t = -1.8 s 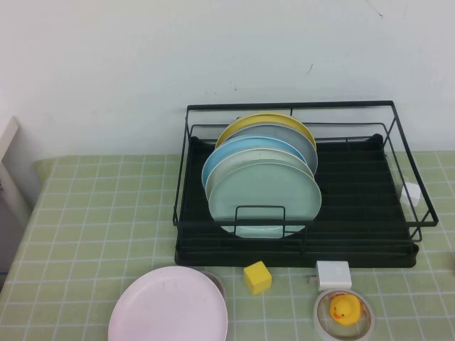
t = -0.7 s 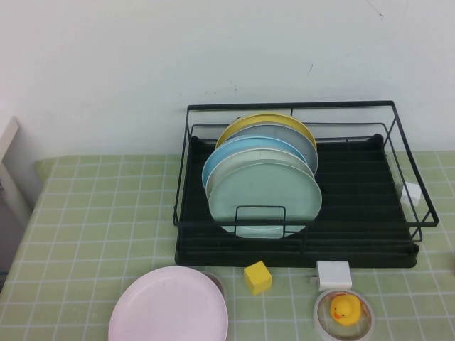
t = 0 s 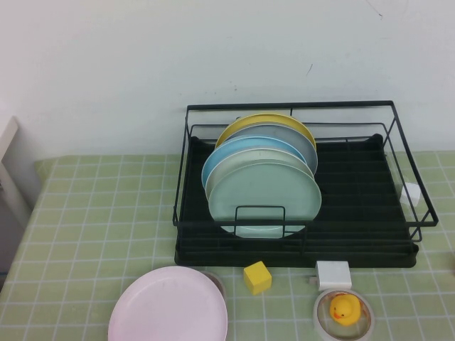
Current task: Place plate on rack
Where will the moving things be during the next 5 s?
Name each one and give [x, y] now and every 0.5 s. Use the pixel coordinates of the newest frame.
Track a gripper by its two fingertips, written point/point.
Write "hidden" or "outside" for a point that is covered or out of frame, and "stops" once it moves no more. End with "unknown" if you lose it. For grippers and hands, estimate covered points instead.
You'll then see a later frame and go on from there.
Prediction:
pink plate: [168, 318] [168, 318] [168, 318] [168, 318] [168, 318] [168, 318] [171, 320] [189, 312] [220, 276] [220, 216] [222, 224]
robot's left gripper: outside outside outside outside [48, 247]/[69, 246] [83, 277]/[112, 276] [118, 293]/[143, 296] [143, 300]/[144, 300] [163, 259]/[164, 259] [137, 168]/[137, 168] [132, 186]/[132, 187]
robot's right gripper: outside outside outside outside outside outside outside outside outside outside [354, 152]/[357, 146]

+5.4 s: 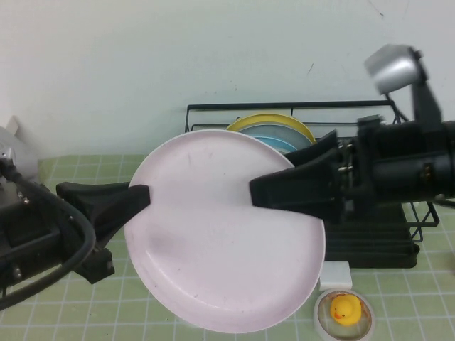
pink plate: [225, 231] [234, 214] [243, 199] [249, 188] [254, 178] [259, 174] [263, 175] [253, 212] [263, 215] stops
robot's left gripper: [136, 188]/[137, 188] [138, 188]/[146, 193] [134, 196]/[154, 207] [129, 267]/[129, 267] [104, 272]/[104, 272] [102, 285]/[102, 285] [100, 302]/[100, 302] [83, 319]/[84, 319] outside outside outside
robot's right gripper: [254, 191]/[263, 176] [254, 204]/[259, 197] [273, 161]/[275, 150] [279, 144]/[281, 135] [274, 163]/[275, 154] [278, 162]/[281, 149] [278, 163]/[282, 147] [281, 130]/[288, 101] [364, 64]/[373, 45] [400, 40]/[400, 39] outside

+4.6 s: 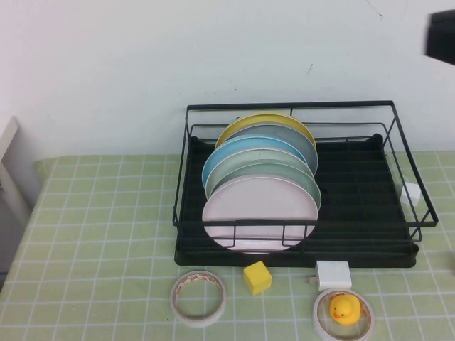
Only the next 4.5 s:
robot's right gripper: [426, 42]/[427, 40] outside outside outside outside outside stops

